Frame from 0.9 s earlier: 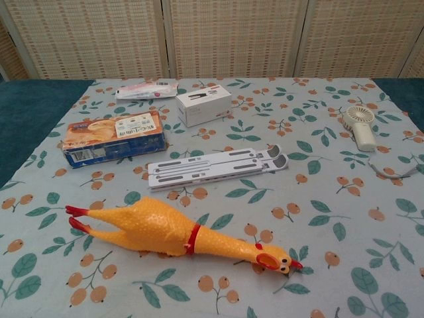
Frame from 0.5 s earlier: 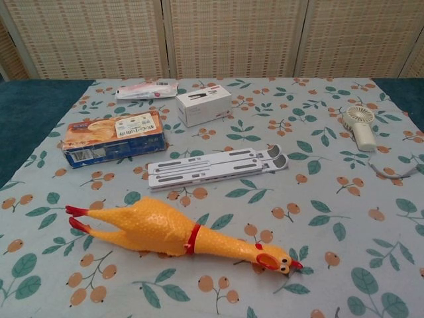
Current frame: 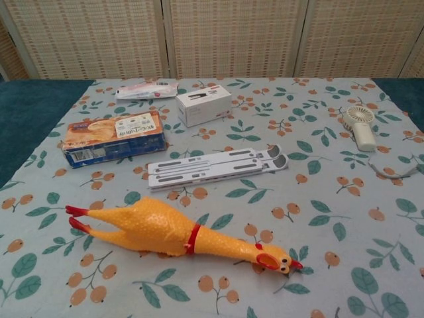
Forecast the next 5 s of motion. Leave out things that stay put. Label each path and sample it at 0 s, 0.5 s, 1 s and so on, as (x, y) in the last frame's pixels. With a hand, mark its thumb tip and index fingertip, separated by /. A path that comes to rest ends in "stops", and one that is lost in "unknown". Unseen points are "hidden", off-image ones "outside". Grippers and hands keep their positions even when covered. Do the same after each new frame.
five-fingered robot hand: outside outside (422, 111)/(390, 105) (411, 124)/(382, 114) (410, 132)/(382, 122) (404, 136)/(376, 125) (396, 133)/(370, 121) (393, 132)/(367, 120) (392, 134)/(366, 122) (392, 136)/(367, 123) (396, 136)/(370, 124)

